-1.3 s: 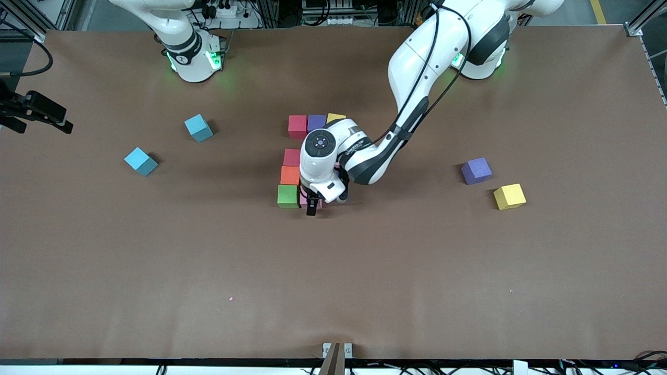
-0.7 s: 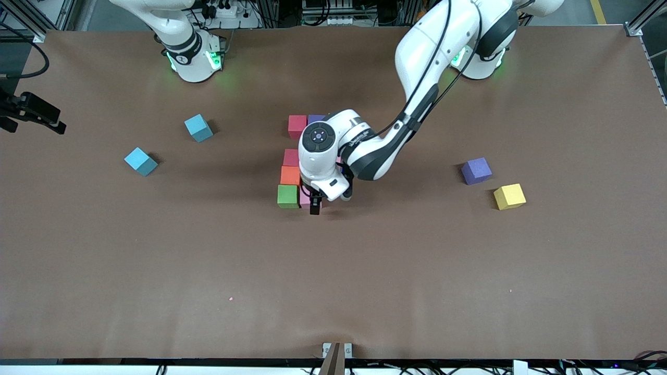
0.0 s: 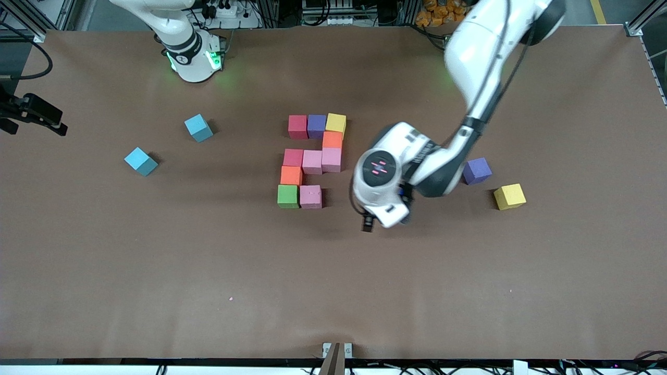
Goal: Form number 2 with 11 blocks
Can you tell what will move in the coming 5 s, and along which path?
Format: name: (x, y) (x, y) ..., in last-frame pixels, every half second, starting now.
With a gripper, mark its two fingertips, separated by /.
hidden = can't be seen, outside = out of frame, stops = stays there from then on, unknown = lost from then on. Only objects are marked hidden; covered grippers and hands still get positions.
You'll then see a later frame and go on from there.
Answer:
yellow block: (510, 197) (510, 197) (510, 197) (510, 197) (510, 197) (511, 198) (512, 199) (504, 204) (452, 212) (395, 212) (363, 208)
robot's left gripper: (369, 223)/(373, 194) (442, 215)/(452, 187) (493, 212)/(510, 189) (508, 204)/(531, 189) (504, 206)/(528, 194) (498, 204)/(522, 194) (503, 200)/(519, 195) (502, 211)/(516, 203) (454, 221)/(466, 209) (392, 220)/(399, 205) (356, 216)/(360, 200)
robot's right gripper: (19, 131)/(64, 132) (11, 129)/(57, 131) (10, 129)/(57, 131) (11, 130)/(57, 132) (12, 131)/(58, 133) (1, 130)/(48, 133) stops

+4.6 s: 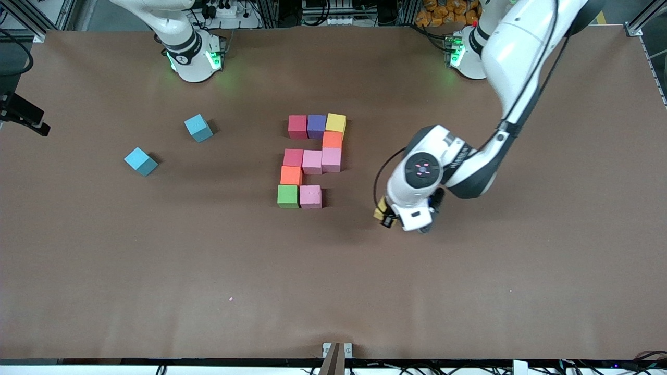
yellow block: (387, 211) (359, 208) (335, 204) (330, 201) stops
robot's left gripper: (386, 219)/(393, 204) (353, 216)/(356, 200) (335, 213)/(335, 197) (330, 210)/(330, 195) (331, 210)/(331, 195) (329, 207)/(328, 192) (333, 209)/(332, 183) (374, 231)/(369, 201) (462, 259)/(455, 223) (500, 234)/(511, 201) (491, 172)/(519, 149)
robot's right gripper: (0, 129)/(47, 132) outside/(46, 132) outside/(38, 131) outside/(38, 131) outside/(30, 133) outside/(39, 138) stops

